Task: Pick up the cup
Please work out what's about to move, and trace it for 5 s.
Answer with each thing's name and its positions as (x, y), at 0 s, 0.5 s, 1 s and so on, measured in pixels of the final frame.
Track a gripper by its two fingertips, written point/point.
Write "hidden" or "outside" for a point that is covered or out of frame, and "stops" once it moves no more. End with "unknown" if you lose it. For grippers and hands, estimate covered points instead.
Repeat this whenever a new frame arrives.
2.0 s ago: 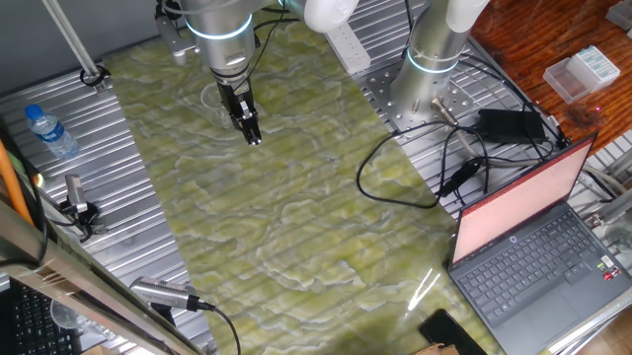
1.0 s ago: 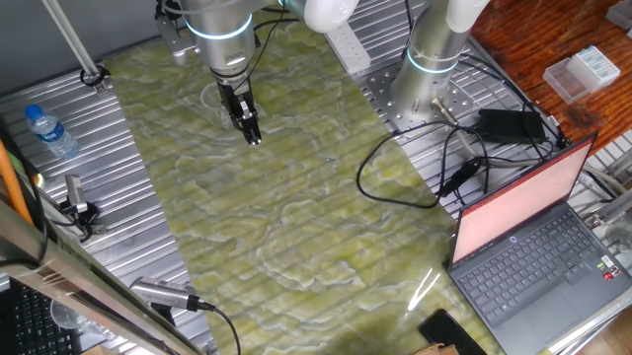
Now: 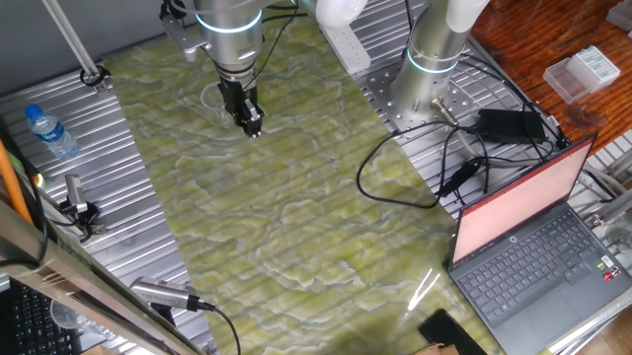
gripper: (252, 139)/(238, 120) (245, 133)/(243, 131) stops

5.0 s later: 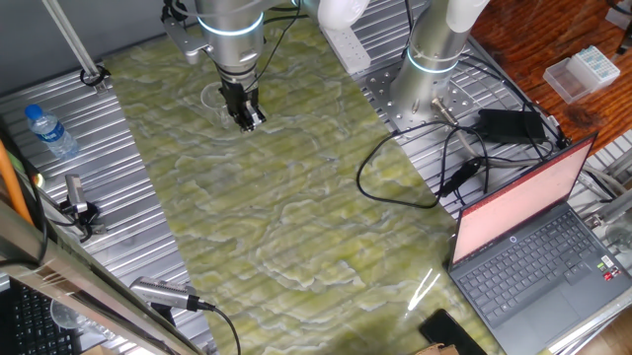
gripper: (246, 131)/(246, 131) (247, 131)/(247, 131) (248, 131)/(248, 131) (248, 130)/(248, 130) (247, 120)/(247, 120) (247, 107)/(247, 107) (247, 96)/(247, 96) stops

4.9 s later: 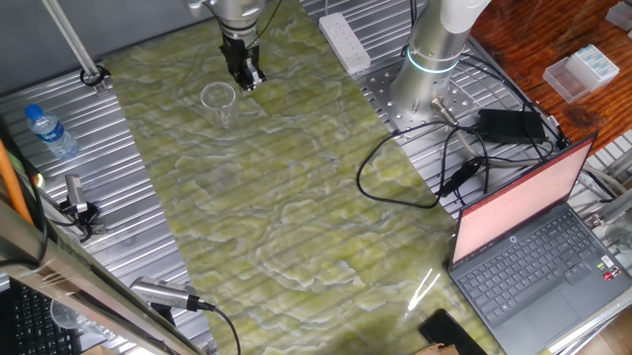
gripper: (245, 93)/(245, 93) (245, 93)/(245, 93) (246, 93)/(245, 92) (249, 96)/(243, 89) (252, 96)/(233, 79) (250, 84)/(218, 61) (244, 85)/(211, 63) (239, 89)/(207, 67) (234, 94)/(202, 73) (233, 95)/(201, 74) (236, 102)/(205, 81)

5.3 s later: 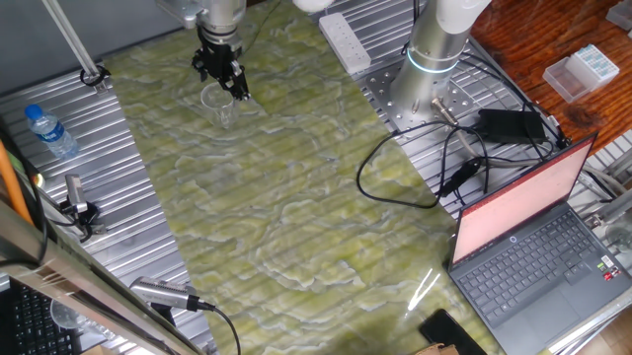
gripper: (237, 105)/(206, 83) (237, 106)/(205, 84) (236, 106)/(205, 84) (234, 106)/(203, 85) (232, 107)/(202, 86) (232, 108)/(202, 88) (233, 110)/(203, 90) stops

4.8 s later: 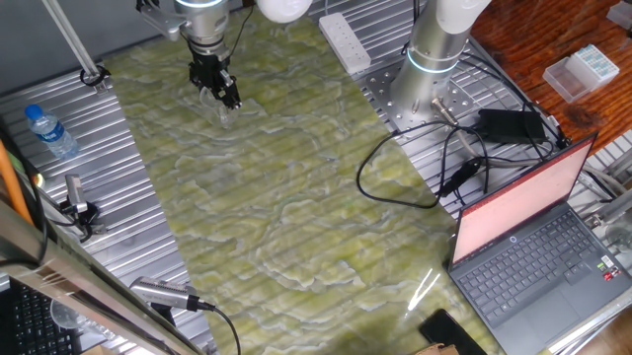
clear plastic cup: (219, 105) (216, 102) (213, 97) (211, 92) (216, 98) (217, 97) (217, 94) (218, 86) (222, 79) stops
gripper: (230, 113)/(205, 96) (228, 110)/(202, 92) (225, 104)/(200, 86) (224, 99)/(199, 80) (228, 105)/(204, 85) (229, 106)/(206, 84) (228, 101)/(206, 79) (229, 94)/(206, 70) (232, 88)/(210, 64) stops

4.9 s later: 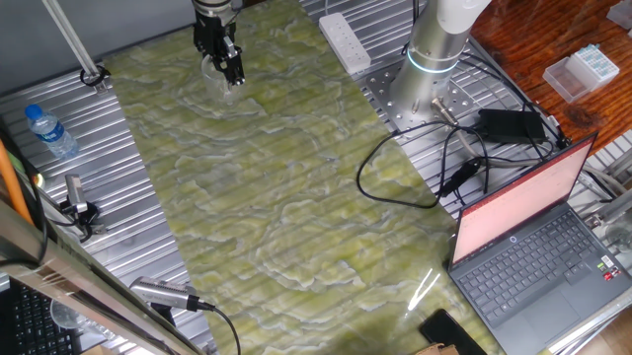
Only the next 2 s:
clear plastic cup: (222, 79) (221, 74) (220, 68) (220, 62) (221, 56)
gripper: (232, 88)/(209, 64) (230, 81)/(207, 56) (231, 78)/(207, 54) (231, 71)/(207, 47) (233, 66)/(208, 42)

